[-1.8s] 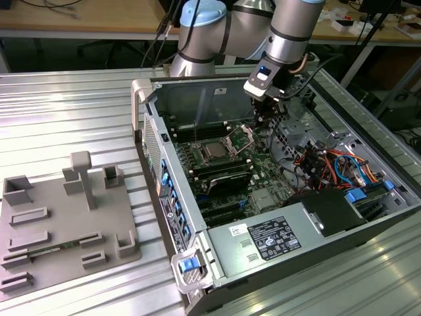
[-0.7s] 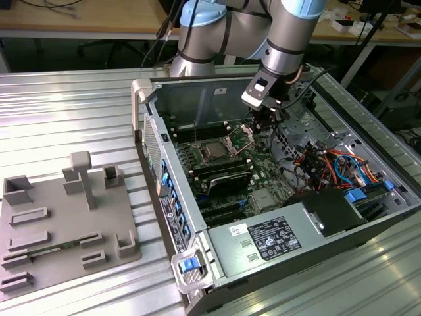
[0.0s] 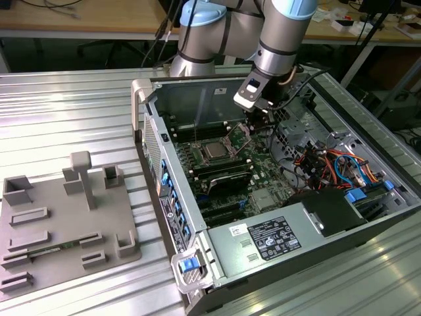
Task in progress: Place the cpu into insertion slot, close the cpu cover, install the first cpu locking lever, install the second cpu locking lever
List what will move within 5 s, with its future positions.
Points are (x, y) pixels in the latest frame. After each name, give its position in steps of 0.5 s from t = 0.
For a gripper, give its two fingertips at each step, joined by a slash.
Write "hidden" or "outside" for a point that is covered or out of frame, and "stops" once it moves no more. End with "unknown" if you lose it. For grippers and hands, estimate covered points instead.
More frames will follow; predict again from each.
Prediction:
metal CPU cover frame: (237, 138) (237, 138) (237, 138) (236, 138) (236, 138) (235, 138) (234, 138) (233, 138) (232, 138) (229, 138) (216, 149)
gripper: (251, 130)/(251, 130) (249, 131)/(249, 130) (249, 131)/(248, 131) (248, 131)/(248, 131) (247, 131)/(247, 131) (246, 131)/(246, 131) (244, 131)/(244, 131) (243, 132)/(243, 132) (241, 132)/(241, 132) (239, 132)/(239, 132) (237, 133)/(237, 133)

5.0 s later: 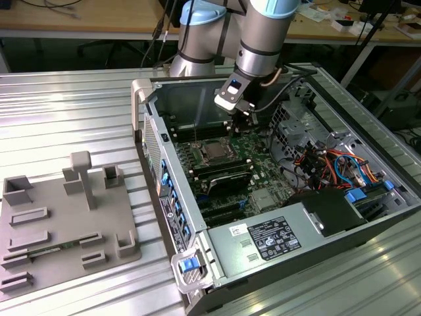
gripper: (237, 133)/(237, 133) (234, 133)/(234, 133) (226, 135)/(225, 135) (225, 135)/(225, 135) (225, 135)/(225, 135) (225, 136)/(225, 136) (224, 138)/(224, 138) (219, 140)/(219, 140) (214, 142)/(214, 142) stops

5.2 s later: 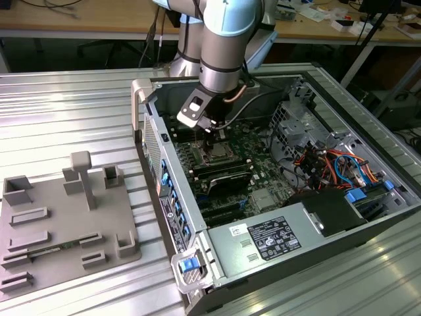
gripper: (211, 145)/(210, 145) (210, 146)/(210, 146) (210, 145)/(210, 145) (210, 144)/(210, 144) (213, 144)/(212, 144) (217, 143)/(217, 143) (217, 143)/(217, 143) (218, 143)/(217, 143) (218, 143)/(218, 143) (219, 139)/(218, 139) (219, 135)/(219, 134)

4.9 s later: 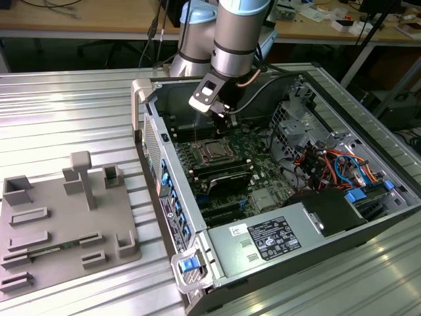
gripper: (219, 135)/(219, 135) (219, 134)/(219, 134) (219, 134)/(219, 134) (220, 131)/(220, 130) (220, 130)/(220, 130) (214, 131)/(214, 131) (212, 132)/(211, 132) (211, 130)/(211, 130) (209, 129)/(209, 129) (207, 129)/(207, 128) (203, 129)/(203, 129)

